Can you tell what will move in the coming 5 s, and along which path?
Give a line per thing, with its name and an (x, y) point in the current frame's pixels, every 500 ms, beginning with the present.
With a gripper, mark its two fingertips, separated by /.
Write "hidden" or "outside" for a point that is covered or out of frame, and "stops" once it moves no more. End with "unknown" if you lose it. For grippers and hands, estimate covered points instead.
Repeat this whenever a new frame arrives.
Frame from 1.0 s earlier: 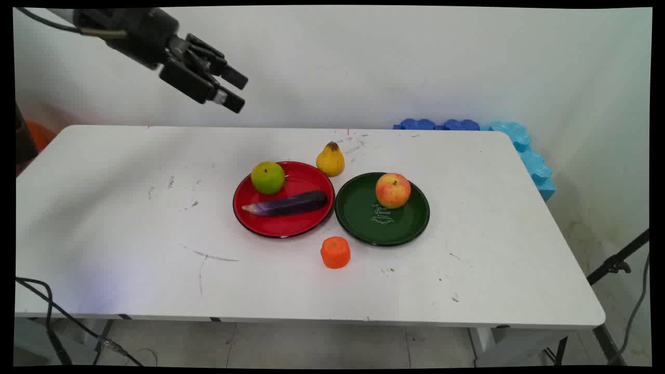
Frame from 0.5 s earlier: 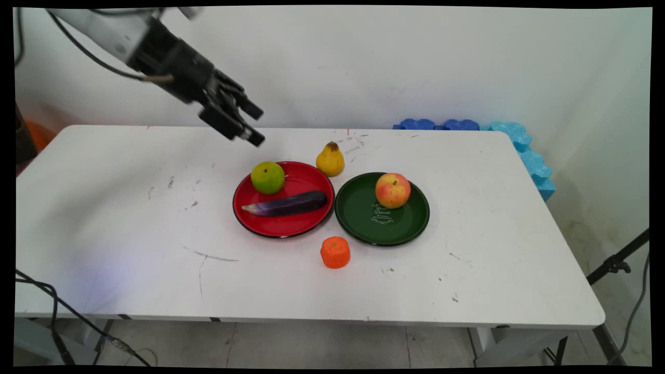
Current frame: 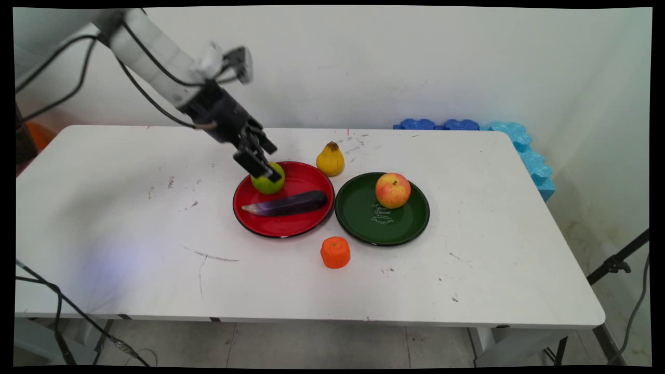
purple eggplant: (288, 205) (288, 205) (288, 205) (288, 204) (284, 196) (281, 186) (279, 159) (287, 183) (301, 224) (311, 260) (316, 271)
black robot gripper: (277, 179)/(274, 151) (283, 198)/(283, 172) (292, 207)/(291, 182) (296, 212)/(295, 189) (293, 201)/(293, 184) (290, 189)/(291, 178) (286, 158)/(291, 145) (295, 182)/(303, 167) (309, 227)/(314, 210) (318, 266)/(323, 247) (324, 278)/(328, 258)

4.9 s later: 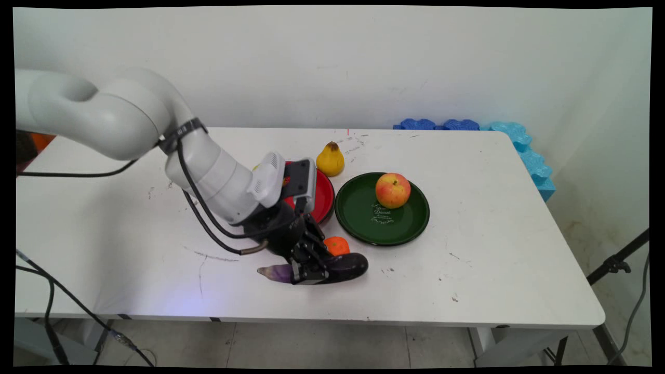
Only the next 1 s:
black robot gripper: (323, 277)/(327, 258) (326, 282)/(331, 263) (332, 290)/(334, 258)

